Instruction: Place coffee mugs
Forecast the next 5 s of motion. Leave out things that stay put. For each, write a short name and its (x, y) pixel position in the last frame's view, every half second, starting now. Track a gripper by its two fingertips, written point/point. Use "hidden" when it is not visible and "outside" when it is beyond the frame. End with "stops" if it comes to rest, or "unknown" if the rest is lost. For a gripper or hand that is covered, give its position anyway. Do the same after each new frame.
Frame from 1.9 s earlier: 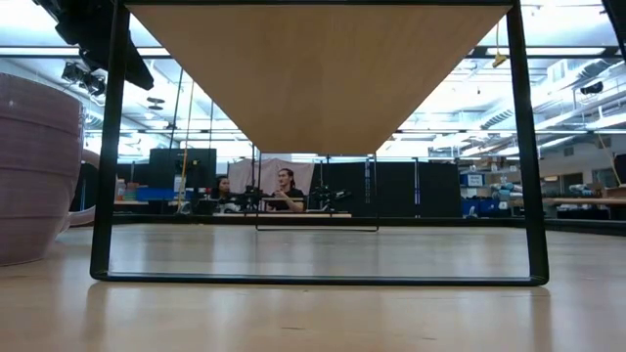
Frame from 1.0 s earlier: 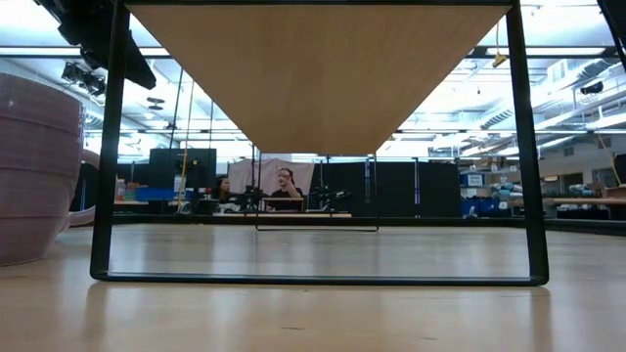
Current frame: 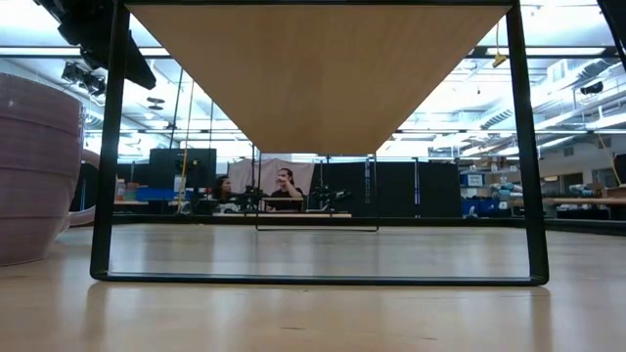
left gripper: (150, 89)/(155, 83) (150, 89)/(155, 83) (150, 89)/(155, 83) (150, 89)/(155, 83) (144, 91)/(150, 85) (114, 100)/(121, 95) (58, 106)/(65, 102) (0, 112)/(11, 108) (0, 124)/(18, 119) (0, 135)/(25, 130) (1, 145)/(32, 140)

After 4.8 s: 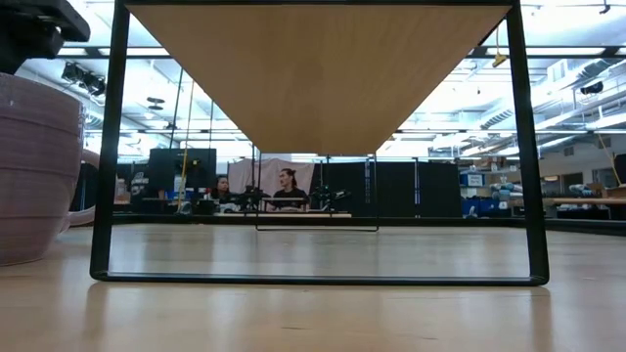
pink bubble-ribbed mug: (41, 186) (47, 186) (53, 186) (59, 186) (70, 186) (72, 186) (73, 186) (73, 186) (72, 184) (74, 114) hidden
left gripper: (0, 142)/(29, 137) (3, 149)/(36, 145) (5, 155)/(42, 153) (8, 162)/(49, 160) (13, 161)/(54, 159) (15, 160)/(55, 158) (19, 162)/(51, 160) (24, 172)/(41, 170) (25, 171)/(36, 169) (23, 95)/(33, 93) outside

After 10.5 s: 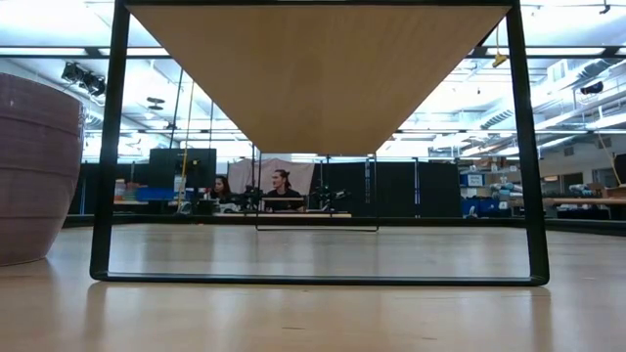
left gripper: outside outside outside outside (105, 103)/(114, 97) (110, 102)/(117, 97) (115, 102)/(122, 97) stops

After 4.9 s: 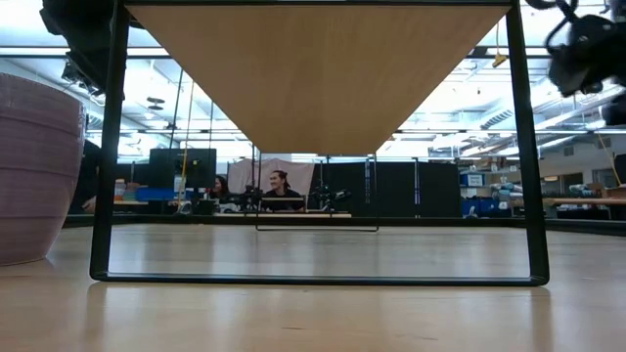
green and white mug: hidden (624, 166) (616, 161) (601, 150) (601, 165) (601, 180) (602, 189) stops
right gripper: outside (606, 169)/(616, 165) (571, 161)/(585, 158) (546, 146)/(560, 144) (540, 156)/(555, 154) (535, 165)/(550, 163) (530, 171)/(549, 169) (524, 173)/(553, 170) (517, 131)/(546, 129) (529, 71)/(554, 66) (557, 44)/(571, 35)

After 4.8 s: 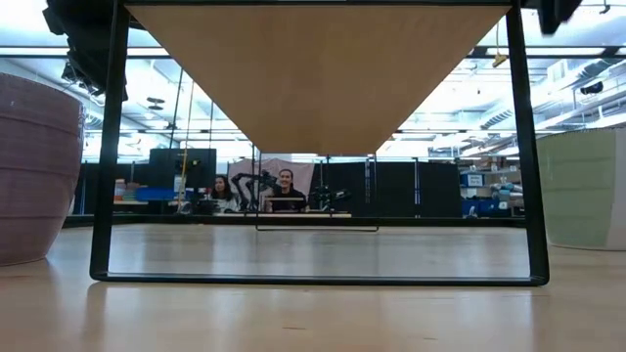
green and white mug: (598, 189) (598, 189) (598, 189) (598, 189) (598, 189) (598, 189) (600, 189) (584, 136) (564, 70) (520, 14) hidden
right gripper: (546, 34)/(561, 23) (574, 60)/(585, 51) (603, 85)/(608, 79) (624, 110)/(624, 106) (621, 133)/(624, 130) (616, 156)/(624, 154) (621, 176)/(624, 174) (605, 120)/(613, 118) (583, 44)/(596, 42) outside outside

